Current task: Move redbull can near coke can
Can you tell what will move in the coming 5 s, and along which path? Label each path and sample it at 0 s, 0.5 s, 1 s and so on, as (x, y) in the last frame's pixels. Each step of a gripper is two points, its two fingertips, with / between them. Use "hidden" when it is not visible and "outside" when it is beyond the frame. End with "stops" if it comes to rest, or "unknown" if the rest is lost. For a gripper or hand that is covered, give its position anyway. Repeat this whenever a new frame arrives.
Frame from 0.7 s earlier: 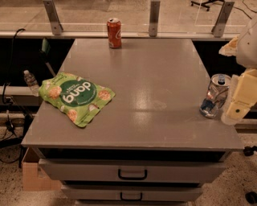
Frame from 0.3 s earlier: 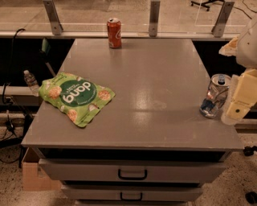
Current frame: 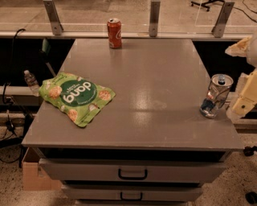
silver and blue Red Bull can: (216, 96) (216, 96) (215, 96) (214, 95) (217, 86) (220, 77) (220, 73) (211, 63) (189, 44) (162, 25) (149, 20)
robot gripper: (231, 117)/(226, 51) (232, 116)/(228, 60) (222, 112)/(219, 70) (207, 107)/(203, 80) (204, 93)/(201, 76) (206, 80)/(204, 67) (206, 75)/(205, 63) (198, 64)/(199, 51) (176, 44)/(180, 34) (151, 24)/(157, 16) (139, 19)/(146, 12)

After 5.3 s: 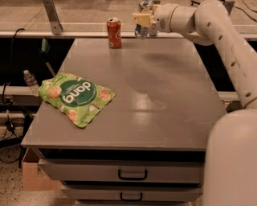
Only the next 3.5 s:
silver and blue Red Bull can: (143, 20) (140, 25) (136, 31) (132, 35) (129, 37) stops
robot gripper: (133, 18)/(140, 12) (129, 23)/(136, 17) (125, 28)/(132, 22) (121, 33)/(128, 26) (116, 36)/(125, 28) (119, 37)/(136, 21) (135, 35)/(159, 14) (151, 33)/(179, 9)

